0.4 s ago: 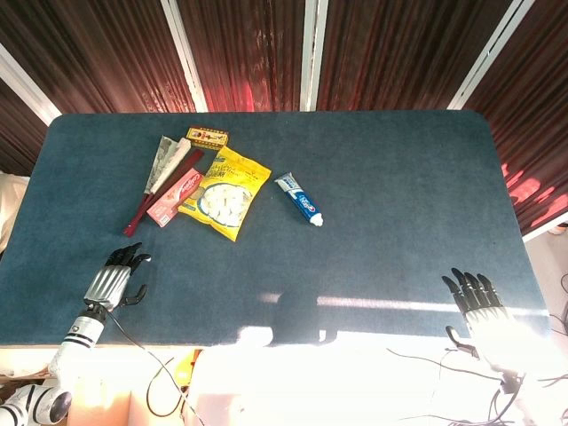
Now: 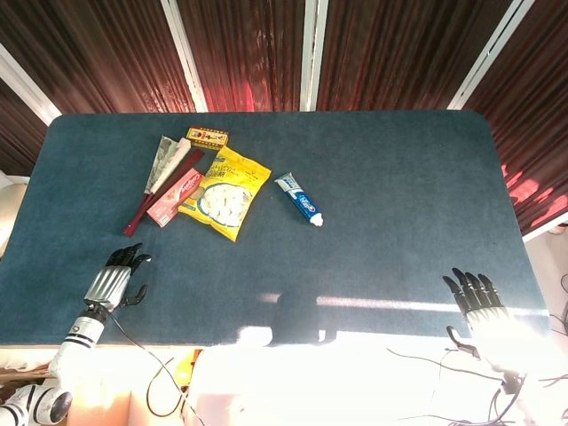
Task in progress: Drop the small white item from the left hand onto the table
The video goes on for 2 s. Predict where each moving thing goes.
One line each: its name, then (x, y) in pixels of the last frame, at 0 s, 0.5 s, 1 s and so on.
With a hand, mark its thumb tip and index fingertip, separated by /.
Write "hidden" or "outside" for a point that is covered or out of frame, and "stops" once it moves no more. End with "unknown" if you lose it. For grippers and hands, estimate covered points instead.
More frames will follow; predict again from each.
left robot hand: (145, 286)/(150, 256) (144, 287)/(149, 257) (143, 288)/(147, 259) (136, 301)/(141, 267) (115, 314)/(117, 269)

